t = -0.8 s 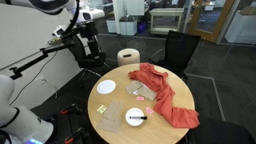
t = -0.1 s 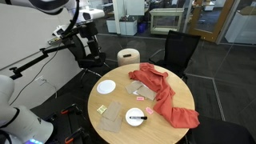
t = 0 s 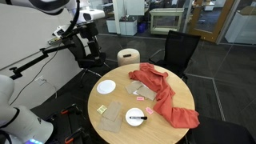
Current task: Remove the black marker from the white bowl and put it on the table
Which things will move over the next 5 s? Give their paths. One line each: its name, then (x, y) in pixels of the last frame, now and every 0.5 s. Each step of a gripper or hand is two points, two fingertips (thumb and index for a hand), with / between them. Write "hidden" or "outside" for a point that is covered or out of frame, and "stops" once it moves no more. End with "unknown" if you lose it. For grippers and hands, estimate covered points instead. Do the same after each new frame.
gripper: (101, 63)/(100, 57) (106, 74)/(107, 65) (121, 86)/(121, 75) (124, 92)/(125, 80) (124, 92)/(125, 81) (126, 97)/(127, 86) (127, 105)/(129, 93) (127, 110)/(130, 98) (132, 114)/(135, 103) (136, 116)/(138, 109) (137, 119)/(139, 112)

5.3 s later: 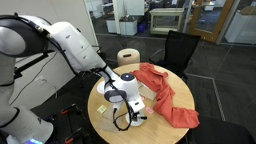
black marker: (138, 118) (138, 118) (138, 118) (139, 116) (141, 110) (139, 92) (127, 82) (119, 83) (115, 88) (117, 92) (118, 94)
human hand: outside outside outside outside outside outside (246, 21)/(247, 24) (224, 16)/(224, 18) (185, 16)/(185, 18) (180, 27)/(181, 28) (138, 20)/(139, 22)
gripper: (136, 120)/(138, 114) (137, 121)/(139, 114) (138, 121)/(139, 116) (139, 120)/(139, 117) (142, 113)/(142, 110) (139, 95)/(139, 93) (129, 83)/(128, 82) (119, 84)/(119, 83) (116, 89)/(116, 88) (117, 94)/(117, 92) (119, 95)/(118, 91)

